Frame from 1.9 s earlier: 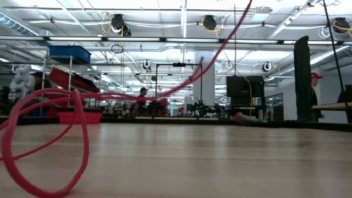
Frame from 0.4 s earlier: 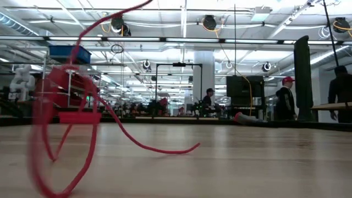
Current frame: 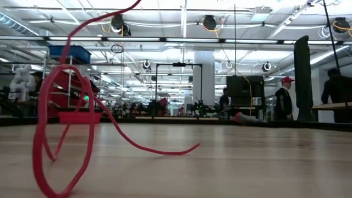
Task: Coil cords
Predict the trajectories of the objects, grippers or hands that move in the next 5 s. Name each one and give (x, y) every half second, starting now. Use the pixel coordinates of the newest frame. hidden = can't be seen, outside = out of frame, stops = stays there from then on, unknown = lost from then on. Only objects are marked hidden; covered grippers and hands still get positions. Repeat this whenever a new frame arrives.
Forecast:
red cord: (83, 111) (85, 112) (88, 113) (88, 113) (92, 113) (102, 111) (105, 111) (104, 111) (112, 112) (123, 112) (134, 113)

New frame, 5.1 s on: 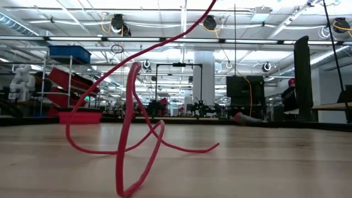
red cord: (136, 113) (137, 113) (137, 113) (137, 113) (137, 113) (137, 113) (143, 112) (198, 123) (226, 134) (239, 139) (250, 139)

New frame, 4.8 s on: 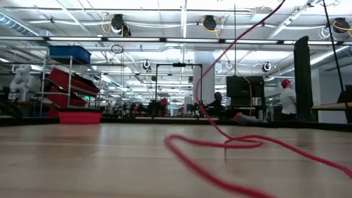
red cord: (245, 140) (255, 138) (246, 139) (235, 140) (227, 141) (224, 147) (223, 146) (222, 142) stops

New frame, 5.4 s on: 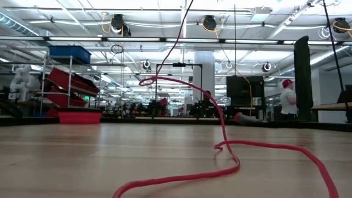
red cord: (221, 140) (221, 140) (221, 140) (222, 139) (222, 137) (223, 135) (223, 133) (226, 135) (223, 137) (225, 141) (234, 148)

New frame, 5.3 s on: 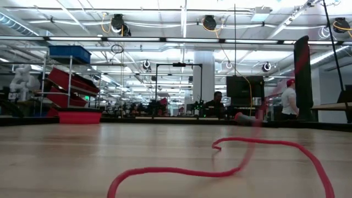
red cord: (239, 151) (236, 143) (235, 139) (237, 139) stops

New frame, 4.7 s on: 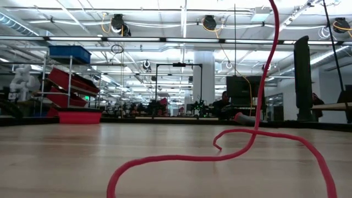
red cord: (238, 141) (238, 141) (238, 141) (238, 141) (238, 141) (240, 141) (244, 140) (252, 135) (261, 131) (283, 138) (281, 135)

